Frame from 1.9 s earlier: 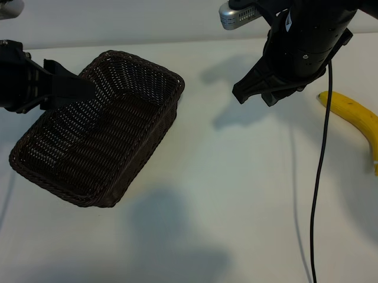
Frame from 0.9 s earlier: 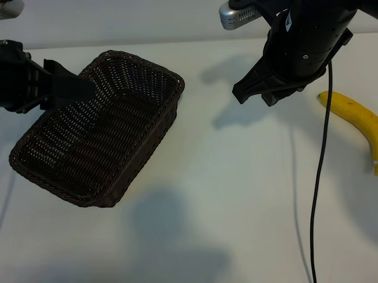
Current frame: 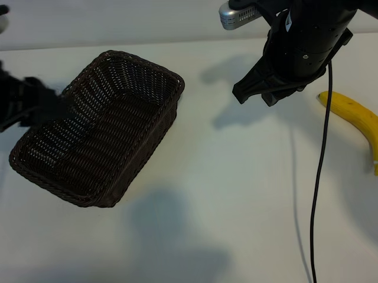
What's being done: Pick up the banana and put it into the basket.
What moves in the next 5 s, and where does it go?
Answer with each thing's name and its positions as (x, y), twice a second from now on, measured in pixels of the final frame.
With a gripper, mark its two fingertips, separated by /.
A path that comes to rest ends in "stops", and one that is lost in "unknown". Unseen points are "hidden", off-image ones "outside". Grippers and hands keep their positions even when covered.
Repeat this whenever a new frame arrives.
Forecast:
dark brown wicker basket: (99, 129) (99, 129) (99, 129) (99, 129) (99, 129) (99, 129) (112, 138) (115, 140) (142, 134) (161, 126) (165, 116)
robot's left gripper: (46, 110)/(69, 110) outside/(13, 164) outside/(20, 170) (12, 189)/(35, 170) (32, 188)/(52, 169) (38, 190)/(57, 172) (45, 179)/(52, 172) (46, 178)/(52, 171) (65, 154)/(72, 149) (81, 135)/(88, 132) (91, 113)/(97, 110)
robot's right gripper: (267, 101)/(283, 92) (267, 101)/(283, 92) (267, 101)/(283, 92) (267, 101)/(283, 92) (267, 101)/(283, 92) (267, 101)/(283, 92) (264, 103)/(279, 94) (262, 104)/(278, 95) stops

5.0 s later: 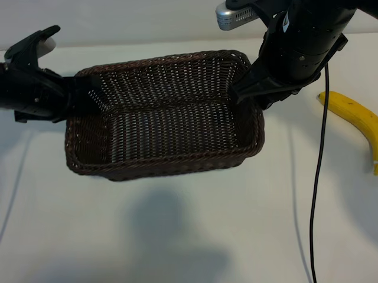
dark brown wicker basket: (165, 116) (181, 122) (190, 126) (189, 126) (192, 130) stops
robot's left gripper: (92, 112)/(99, 109) (122, 107)/(128, 105) (124, 116)/(131, 114) (124, 115)/(130, 113) (119, 117)/(140, 109) (119, 118)/(141, 110) (113, 121)/(136, 114) (93, 117)/(118, 112) (69, 99)/(97, 97) (78, 113)/(104, 112) (83, 111)/(109, 111)
robot's right gripper: (261, 105)/(277, 96) (261, 105)/(277, 96) (260, 105)/(276, 96) (260, 105)/(276, 96) (261, 105)/(277, 96) (261, 104)/(277, 96) (261, 104)/(277, 96) (260, 105)/(276, 96) (260, 105)/(276, 96) (260, 105)/(276, 96) (281, 92)/(301, 78)

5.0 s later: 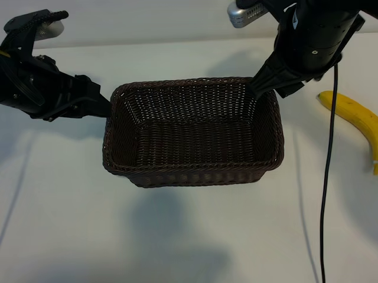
robot's right gripper: (281, 92)/(301, 78) (297, 77)/(332, 55) outside (357, 102)/outside (354, 106)/outside (348, 122)/(374, 112) (347, 123)/(372, 113) (355, 114)/outside (352, 123)/(376, 115) (345, 134)/(367, 127) (348, 132)/(364, 128)

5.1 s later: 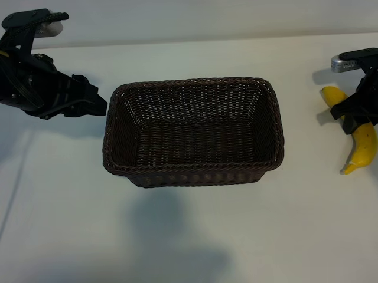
yellow banana: (356, 125) (359, 111) (368, 93) (355, 93) (307, 107) (273, 111) (244, 106) (233, 115) (229, 114) (207, 114) (202, 110)
robot's right gripper: (348, 132)/(364, 128) (351, 119)/(368, 115) (361, 98)/outside (351, 98)/(369, 94) (294, 115)/(310, 106) (264, 126)/(279, 115) (232, 112)/(247, 100) (225, 124)/(234, 109) (222, 122)/(225, 103) (199, 123)/(200, 103) (195, 117)/(196, 96)

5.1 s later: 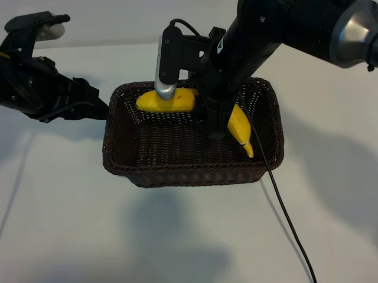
yellow banana: (201, 110) (202, 125) (203, 134) (203, 141) (200, 146) (195, 150) stops
robot's right gripper: (195, 117)/(196, 97) (197, 133)/(196, 114) (198, 144)/(197, 127) (199, 152)/(199, 135) (198, 152)/(199, 135) (198, 155)/(200, 132) (197, 139)/(200, 114) (203, 119)/(209, 92) (225, 102)/(239, 75) (268, 94)/(291, 74) (288, 89)/(315, 76)

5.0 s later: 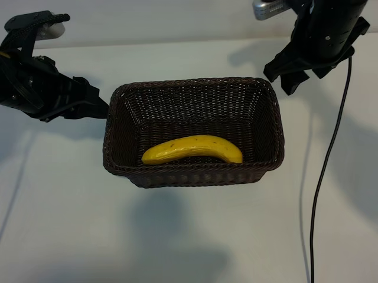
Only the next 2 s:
robot's right gripper: (288, 90)/(314, 76) (280, 90)/(306, 78) (279, 91)/(305, 78) (275, 91)/(300, 80) (275, 92)/(299, 80)

